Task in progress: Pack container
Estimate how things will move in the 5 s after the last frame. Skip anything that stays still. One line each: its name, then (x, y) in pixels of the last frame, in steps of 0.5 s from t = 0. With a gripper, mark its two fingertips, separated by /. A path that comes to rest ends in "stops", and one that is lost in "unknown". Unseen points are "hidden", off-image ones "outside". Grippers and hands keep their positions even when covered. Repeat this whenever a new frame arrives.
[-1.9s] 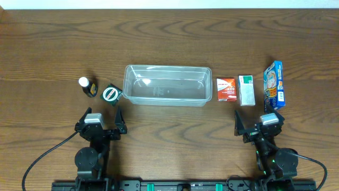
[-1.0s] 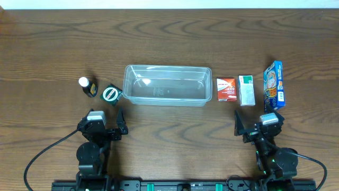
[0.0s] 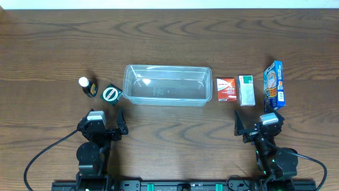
blue KoolFever box: (274, 86) (274, 86) (274, 86) (274, 86) (274, 86) (274, 86) (274, 86) (274, 86) (273, 89) (252, 42) (199, 55)
robot's right gripper: (236, 110)/(265, 104) (236, 110)/(265, 104) (237, 107)/(265, 100) (255, 86)/(288, 87) (260, 61)/(290, 69) (271, 76)/(290, 85) (269, 79)/(284, 86) (273, 81)/(283, 86) (276, 86)/(279, 87) (263, 37)/(264, 37) (197, 56)/(197, 56)

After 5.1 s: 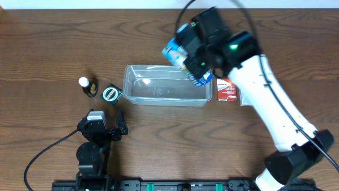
clear plastic container: (167, 85) (169, 81) stops
blue KoolFever box: (187, 62) (186, 74) (185, 77) (183, 81) (182, 82) (182, 82) (182, 82) (182, 82) (182, 81) (183, 79) (183, 78)
robot's right gripper: (189, 62)/(189, 62) (188, 69)/(188, 69) (185, 67)/(185, 67) (183, 71)/(184, 62) (184, 61)/(184, 60) (183, 71)/(183, 71) (178, 92)/(178, 92) (181, 75)/(181, 75) (181, 66)/(181, 66) (184, 67)/(184, 67) (180, 73)/(180, 73)

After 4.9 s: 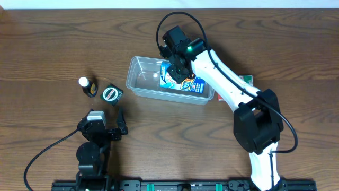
clear plastic container: (171, 81) (171, 80) (171, 80) (171, 80) (171, 80) (171, 81) (174, 81) (180, 82) stops
blue KoolFever box: (183, 78) (183, 77) (183, 77) (183, 80) (182, 86) (182, 87) (185, 87) (190, 89) stops
robot's right gripper: (180, 73)/(180, 73) (178, 72)/(178, 72) (185, 62)/(185, 62) (184, 72)/(184, 72) (178, 71)/(178, 71) (151, 78)/(151, 78) (158, 89)/(158, 89) (168, 88)/(168, 88) (165, 83)/(165, 83) (159, 83)/(159, 83) (170, 78)/(170, 78)

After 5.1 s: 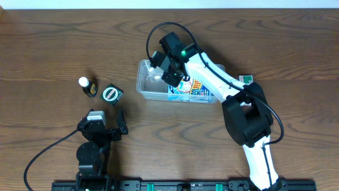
clear plastic container: (181, 81) (181, 81) (181, 80) (180, 80) (177, 80) (173, 80) (170, 80) stops
white and green box: (246, 90) (246, 90) (246, 90) (246, 90) (246, 90) (246, 90) (246, 90) (246, 90) (247, 91) (248, 90) (233, 54)
robot's right gripper: (168, 78)/(168, 78) (164, 86)/(164, 86) (170, 75)/(170, 75) (207, 47)/(214, 45) (228, 78)/(228, 78) (220, 71)/(220, 71) (223, 77)/(233, 80) (239, 83)/(254, 87) (241, 93)/(254, 96) (244, 91)/(252, 93) (235, 54)/(242, 54)

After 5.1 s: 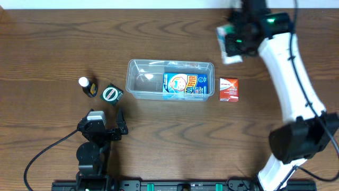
white and green box: (229, 45) (183, 67) (193, 73) stops
small red box: (229, 90) (229, 90) (229, 90) (229, 90) (229, 90) (229, 90) (231, 91) (237, 92) (237, 91) (239, 89) (243, 84)
robot's right gripper: (220, 47)/(228, 45) (186, 70)/(189, 64) (196, 76)/(197, 70) (197, 73)/(200, 62) (219, 54)/(239, 44) (226, 84)/(244, 88) (220, 90)/(238, 94) (229, 92)/(246, 96) (231, 86)/(252, 90) (230, 90)/(247, 93) (236, 81)/(249, 82)

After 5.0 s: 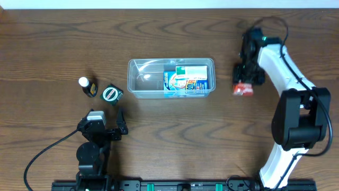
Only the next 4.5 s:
small red box: (243, 84) (200, 54) (193, 69) (192, 77) (197, 83) stops
robot's left gripper: (95, 105)/(123, 105) (95, 105)/(123, 105) (95, 105)/(123, 105) (95, 105)/(123, 105) (95, 105)/(123, 105) (95, 105)/(123, 105) (95, 105)/(123, 105) (95, 105)/(122, 105) (88, 111)/(116, 104) (69, 79)/(95, 68)
robot's right gripper: (236, 81)/(249, 82) (196, 58)/(205, 47) (192, 74)/(193, 62) (192, 81)/(192, 70) (198, 87)/(199, 67) (190, 51)/(209, 31) (251, 45)/(275, 61) (258, 46)/(280, 64) stops

